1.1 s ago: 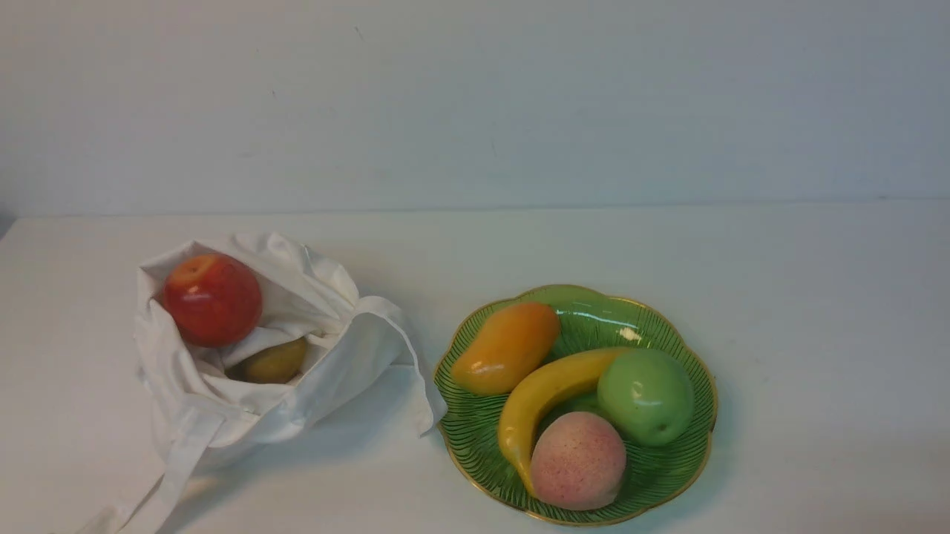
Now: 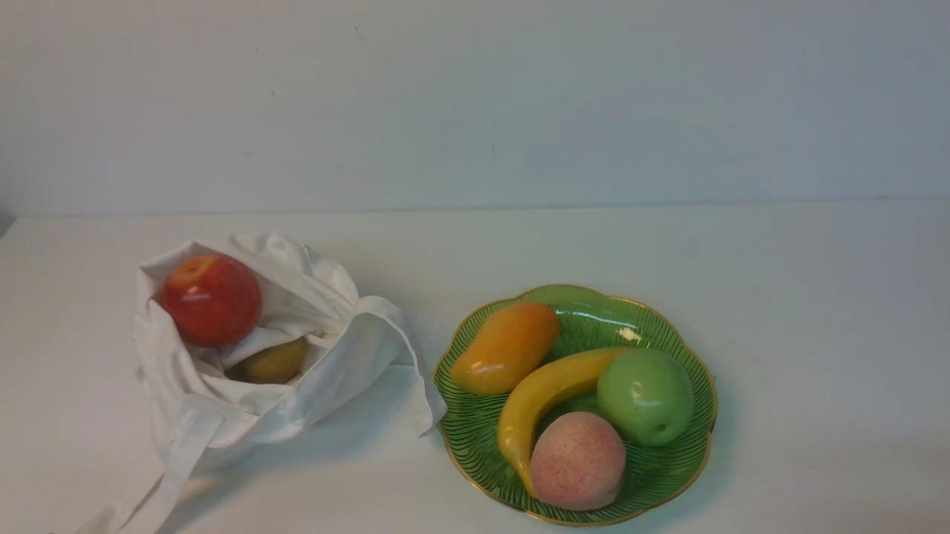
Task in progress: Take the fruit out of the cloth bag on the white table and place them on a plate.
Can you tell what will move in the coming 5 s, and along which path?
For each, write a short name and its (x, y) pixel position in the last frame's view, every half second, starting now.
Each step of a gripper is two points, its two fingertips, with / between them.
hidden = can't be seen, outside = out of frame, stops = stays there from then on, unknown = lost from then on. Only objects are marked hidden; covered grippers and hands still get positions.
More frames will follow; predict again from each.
red apple: (211, 300) (211, 300) (211, 300) (211, 300) (209, 301) (207, 303) (205, 306) (203, 320) (282, 262) (387, 248) (534, 335)
robot's left gripper: outside (33, 469)/(33, 469) outside (139, 322)/(139, 322) (182, 257)/(182, 257) (166, 249)/(236, 262) (170, 268)/(239, 288) (178, 286)/(236, 301) (154, 221)/(221, 234) (426, 214)/(489, 240) (555, 310)/(614, 336)

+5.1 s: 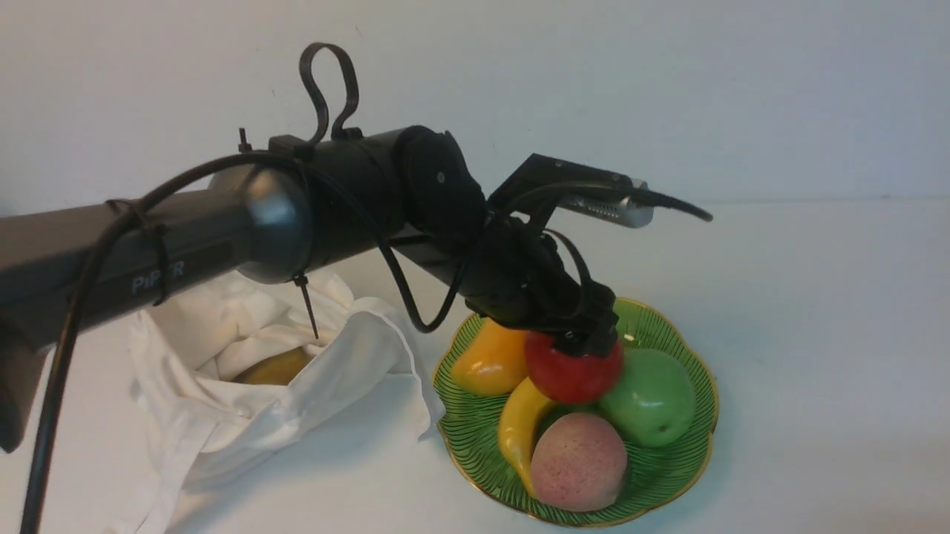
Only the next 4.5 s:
robot's left gripper: (551, 318)/(609, 343) (519, 263)/(589, 294) outside outside outside (11, 445)/(11, 445) outside outside stops

